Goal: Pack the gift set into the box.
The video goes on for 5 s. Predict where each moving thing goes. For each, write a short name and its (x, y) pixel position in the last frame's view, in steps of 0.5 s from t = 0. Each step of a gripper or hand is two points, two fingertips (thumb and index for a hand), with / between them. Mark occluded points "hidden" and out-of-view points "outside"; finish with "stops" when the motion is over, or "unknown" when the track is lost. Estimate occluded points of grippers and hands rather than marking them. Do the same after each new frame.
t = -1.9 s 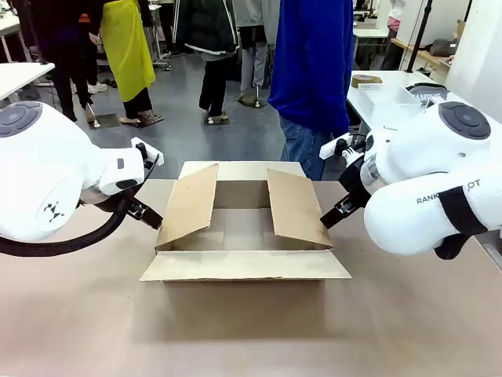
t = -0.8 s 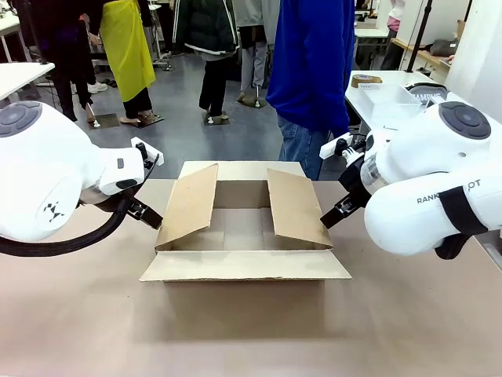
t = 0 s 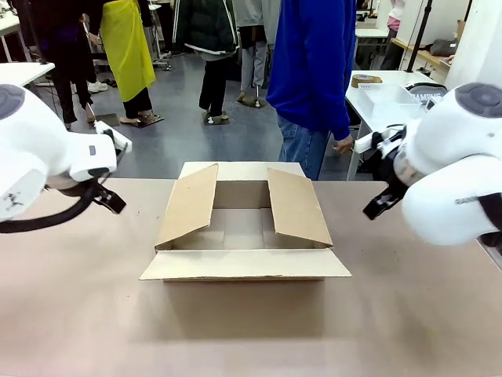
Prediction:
slim pen with black cap: (402, 130) (402, 130) (402, 130) (402, 130) (402, 130) (402, 110) hidden hidden hidden hidden hidden
hand on the left: (334, 148)/(340, 154) (333, 149)/(340, 155) (351, 136)/(356, 140) (391, 126)/(400, 131) (414, 124)/(423, 125) (410, 106)/(416, 106) (402, 91)/(407, 92) (394, 86)/(398, 86) outside outside outside
robot's left gripper: (120, 213)/(90, 194) (129, 182)/(95, 176) outside outside outside (23, 143)/(28, 172) (59, 150)/(60, 177) (153, 168)/(123, 186) (172, 164)/(138, 181) (190, 172)/(151, 184) (222, 192)/(183, 197)
robot's right gripper: (395, 198)/(366, 217) (410, 186)/(379, 190) outside outside outside (423, 213)/(395, 190) (354, 225)/(320, 216) (326, 193)/(288, 188) (293, 224)/(253, 224) (298, 208)/(258, 206) (298, 209)/(257, 207)

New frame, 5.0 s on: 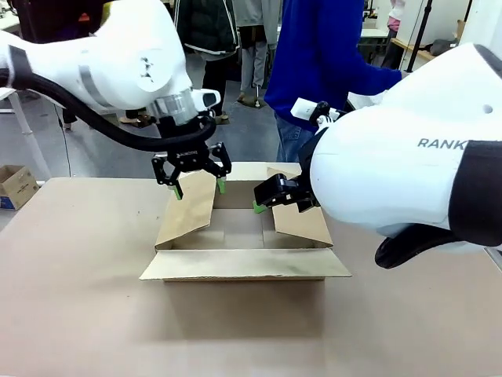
brown cardboard box: (244, 223) (244, 223) (244, 223) (242, 223) (241, 222) (238, 221) (235, 220) stops
robot's left gripper: (222, 192)/(183, 197) (230, 191)/(192, 197) (222, 197)/(183, 198) (213, 197)/(175, 196) (194, 178)/(153, 179) (155, 165)/(112, 172) (141, 176)/(102, 189) (122, 195)/(91, 212) (124, 189)/(93, 205) stops
robot's right gripper: (298, 209)/(257, 207) (298, 209)/(257, 207) (298, 209)/(257, 207) (298, 209)/(257, 207) (298, 209)/(257, 207) (298, 210)/(257, 207) (298, 210)/(257, 208) (298, 210)/(257, 208) (298, 210)/(257, 208) (296, 216)/(254, 216) (300, 177)/(254, 179)

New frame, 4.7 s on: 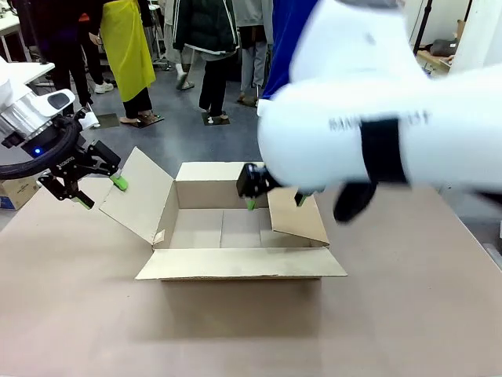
white plastic basket: hidden hidden hidden (389, 102) (388, 102) (382, 98) (367, 89) (358, 88) hidden (330, 103) (323, 106)
grey CAMPUS pencil case: hidden hidden hidden hidden hidden (385, 90) (373, 81) (366, 82) hidden hidden (328, 101)
small white digital clock: hidden hidden hidden hidden hidden hidden (360, 88) (355, 89) hidden (301, 98) (293, 101)
hand on the left: outside outside outside (398, 90)/(401, 98) (397, 96)/(394, 107) (385, 97)/(380, 107) (363, 89)/(360, 98) (354, 91)/(349, 101) outside (286, 85)/(287, 97) (276, 87)/(275, 100)
hand on the right: outside outside outside outside (370, 77)/(379, 81) (363, 75)/(371, 76) (363, 65)/(373, 66) (370, 70)/(378, 72) (366, 74)/(374, 77) outside (355, 89)/(362, 93)
robot's right gripper: (297, 202)/(253, 203) (298, 177)/(253, 179) (306, 189)/(267, 196) (301, 202)/(263, 206) (296, 207)/(259, 212) (297, 198)/(261, 206) (303, 193)/(268, 207) (308, 188)/(273, 204) (334, 164)/(295, 178) (378, 170)/(335, 174) (386, 203)/(343, 201)

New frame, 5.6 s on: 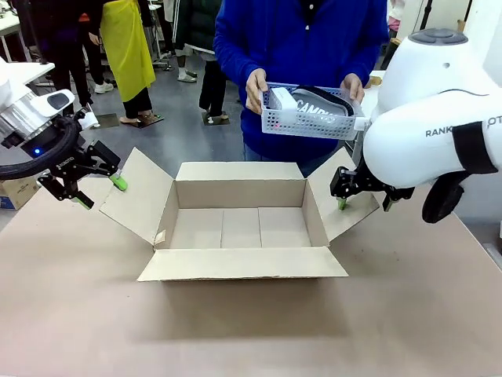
white plastic basket: (311, 112) (283, 136) (255, 160) (238, 192) (238, 220) stops
grey CAMPUS pencil case: (321, 106) (296, 129) (271, 153) (256, 188) (255, 221) stops
small white digital clock: (283, 104) (255, 129) (226, 154) (208, 189) (207, 221) stops
slim pen with black cap: hidden hidden hidden (191, 200) (191, 230) stops
black pen with red tip: hidden hidden hidden (196, 202) (197, 232) stops
hand on the left: (265, 89)/(261, 108) (232, 112)/(226, 126) (199, 135)/(191, 144) (181, 169)/(170, 179) (194, 181)/(180, 193) (211, 152)/(195, 163) outside outside outside (169, 177)/(155, 181) (162, 172)/(155, 183)
hand on the right: (353, 97)/(360, 102) (333, 117)/(340, 124) (313, 138)/(321, 146) (299, 170)/(307, 180) (291, 186)/(305, 200) (291, 169)/(306, 183) (294, 170)/(304, 178) (294, 169)/(305, 177) (299, 172)/(307, 180) (300, 174)/(307, 181) (350, 142)/(342, 162)
robot's left gripper: (123, 189)/(92, 206) (123, 189)/(92, 206) (123, 189)/(92, 206) (123, 189)/(92, 206) (123, 189)/(92, 206) (123, 189)/(92, 206) (112, 176)/(87, 198) outside outside stops
robot's right gripper: (384, 209)/(342, 206) (385, 209)/(343, 206) (385, 209)/(343, 206) (385, 209)/(343, 206) (385, 209)/(343, 206) (385, 209)/(343, 206) (386, 198)/(345, 189) (481, 188)/(474, 144) (470, 191)/(456, 150) (475, 190)/(460, 149) (475, 190)/(460, 149)

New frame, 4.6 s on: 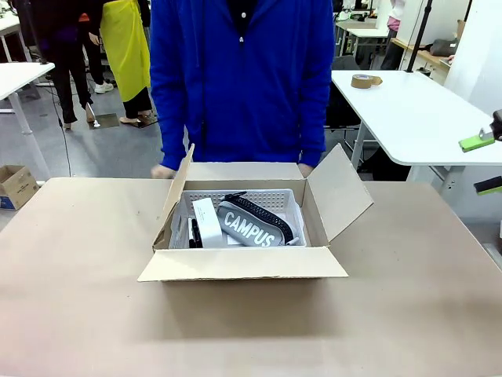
brown cardboard box: (246, 218) (246, 218) (243, 218) (242, 226) (241, 230) (240, 233) (248, 239) (244, 238) (239, 238) stops
hand on the left: (169, 177)/(155, 181) (161, 170)/(155, 184) (173, 163)/(179, 189) (144, 190)/(159, 213) (161, 225)/(155, 240) (179, 216)/(161, 237) (209, 177)/(187, 185) (211, 176)/(189, 184) (212, 175)/(190, 184) (212, 174)/(188, 189) (212, 174)/(187, 191)
hand on the right: (300, 174)/(307, 181) (362, 134)/(351, 158) (327, 150)/(315, 173) (294, 175)/(309, 191) (289, 183)/(305, 188) (266, 186)/(283, 190) (286, 210)/(304, 224) (285, 214)/(303, 233) (279, 198)/(296, 218) (274, 182)/(291, 202) (273, 179)/(290, 199)
robot's left gripper: outside outside outside outside outside outside outside outside outside/(33, 185) (114, 196)/(138, 204) (144, 184)/(166, 182)
robot's right gripper: (475, 190)/(460, 149) (475, 190)/(460, 149) (475, 190)/(460, 149) (475, 190)/(460, 149) (475, 190)/(460, 149) (475, 190)/(460, 149) (475, 190)/(460, 149) (475, 190)/(460, 149) (414, 187)/(399, 158) (308, 197)/(298, 191) (294, 198)/(289, 205)

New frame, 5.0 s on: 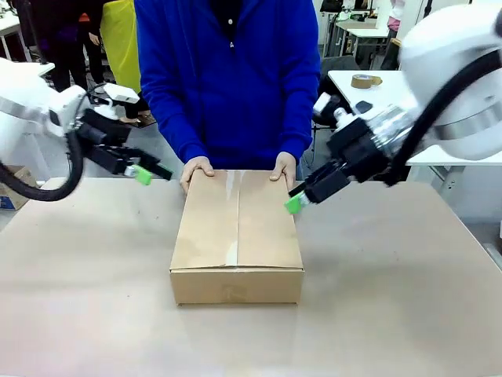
hand on the left: (212, 174)/(187, 191) (212, 174)/(187, 191) (212, 174)/(187, 191) (212, 174)/(187, 190) (212, 174)/(187, 189) (212, 174)/(187, 189) (212, 174)/(187, 189) (222, 168)/(211, 174) (237, 161)/(233, 165) (252, 154)/(253, 158) (268, 147)/(273, 151)
hand on the right: (273, 179)/(290, 199) (273, 179)/(290, 199) (273, 179)/(290, 199) (273, 179)/(290, 197) (274, 178)/(290, 196) (274, 178)/(290, 196) (274, 178)/(290, 195) (265, 169)/(280, 175) (287, 144)/(300, 145) (317, 114)/(328, 114) (347, 84)/(356, 82)
robot's left gripper: (144, 184)/(166, 182) (183, 195)/(198, 169) (188, 201)/(202, 174) (207, 202)/(208, 178) (212, 214)/(213, 188) stops
robot's right gripper: (294, 198)/(289, 205) (261, 182)/(262, 207) (258, 184)/(263, 212) (262, 185)/(270, 210) (261, 191)/(265, 213) (262, 197)/(264, 218) stops

